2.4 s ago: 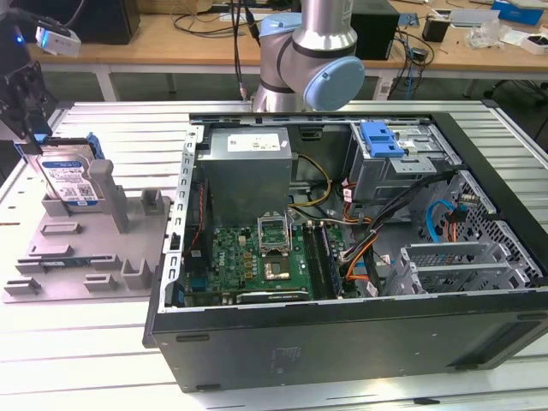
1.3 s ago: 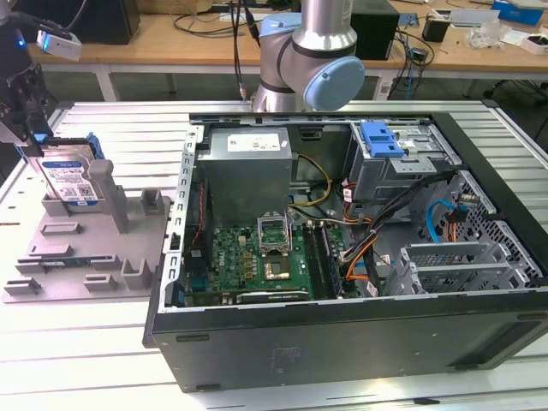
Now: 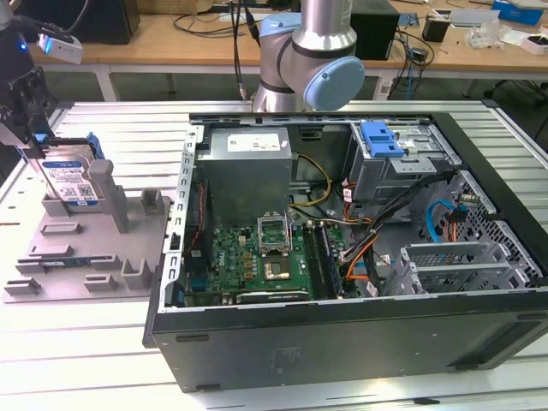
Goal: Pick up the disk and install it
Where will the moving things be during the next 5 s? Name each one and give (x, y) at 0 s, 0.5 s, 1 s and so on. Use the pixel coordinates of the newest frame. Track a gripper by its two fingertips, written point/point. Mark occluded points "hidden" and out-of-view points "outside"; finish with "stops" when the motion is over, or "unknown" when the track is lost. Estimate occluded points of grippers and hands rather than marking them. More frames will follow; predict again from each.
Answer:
gripper: (45, 139)/(36, 156) (45, 140)/(36, 157) (46, 141)/(37, 158) (46, 143)/(38, 158) (46, 145)/(39, 158) (48, 147)/(41, 161) stops

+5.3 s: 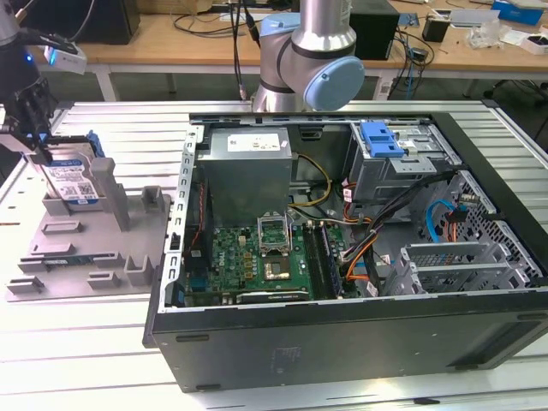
hard disk in blue caddy: (70, 176) (68, 172) (66, 168) (64, 163) (62, 158) (59, 152) (56, 145) (51, 135) (47, 125) (42, 113) (37, 99)
gripper: (48, 149)/(42, 161) (46, 146)/(40, 158) (44, 142)/(38, 153) (41, 136)/(34, 147) (38, 130)/(31, 141) (35, 123)/(28, 135) (31, 115)/(24, 126) (25, 105)/(18, 116) (20, 95)/(12, 106) (13, 82)/(5, 92) (4, 63)/outside

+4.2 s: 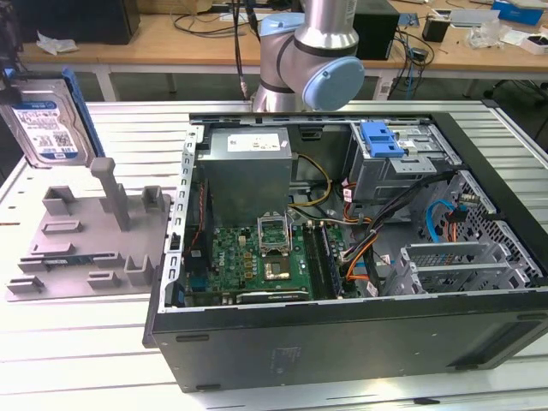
hard disk in blue caddy: (45, 122) (40, 108) (35, 96) (32, 87) (28, 78) (25, 69) (24, 62) (34, 63) (45, 65) (65, 68) (85, 71)
gripper: (17, 90)/(9, 100) (9, 74)/(0, 84) (0, 56)/outside outside outside outside outside (1, 27)/outside (17, 30)/(8, 39) (35, 32)/(26, 42) (58, 34)/(50, 44)

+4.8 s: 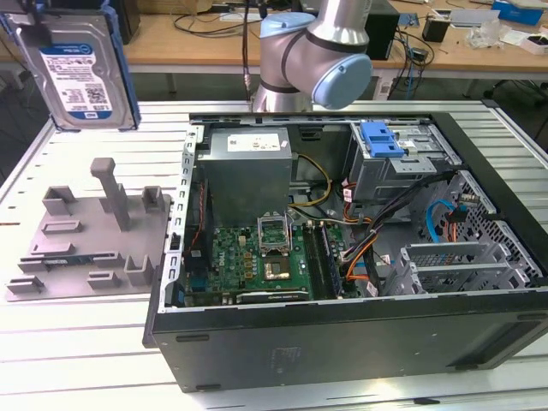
hard disk in blue caddy: (77, 70) (97, 72) (118, 75) (137, 77) (151, 78) (159, 81) (168, 84) (187, 88) (205, 92) (223, 95) (239, 98)
gripper: (46, 33)/(38, 43) (70, 35)/(63, 45) (92, 37)/(86, 47) (113, 39)/(108, 50) (128, 42)/(124, 52) (136, 44)/(132, 55) (143, 46)/(139, 57) (151, 48)/(147, 59) (179, 52)/(176, 64) (198, 55)/(196, 66) (216, 59)/(215, 70)

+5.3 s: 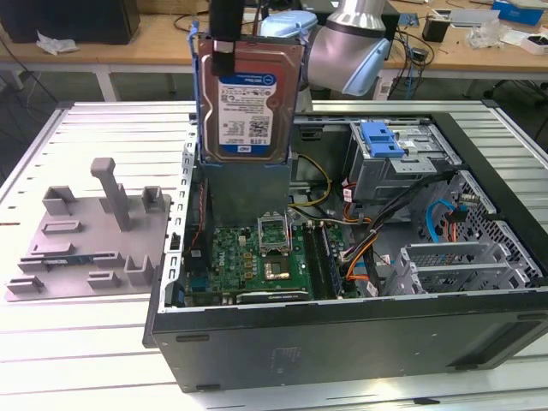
hard disk in blue caddy: (247, 100) (265, 104) (285, 110) (301, 116) (311, 119) (322, 121) (326, 123) stops
gripper: (227, 61)/(227, 73) (245, 65)/(246, 77) (261, 70)/(264, 81) (277, 74)/(281, 86) (287, 77)/(291, 89) (299, 80)/(304, 92) stops

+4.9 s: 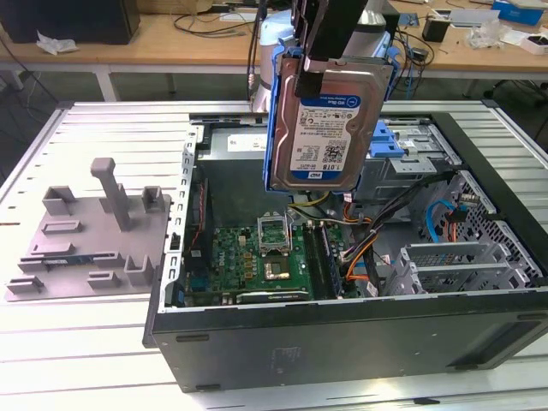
hard disk in blue caddy: (326, 123) (329, 124) (333, 127) (336, 133) (339, 138) (342, 144) (345, 149) (346, 150) (346, 150) (350, 153) (352, 155)
gripper: (301, 81)/(306, 94) (304, 82)/(309, 94) (304, 83)/(309, 97) (305, 87)/(310, 102) (309, 93)/(314, 110) (313, 100)/(319, 117) (316, 107)/(321, 126) (316, 107)/(322, 126) (316, 108)/(322, 127) (318, 110)/(324, 129) (331, 116)/(338, 136)

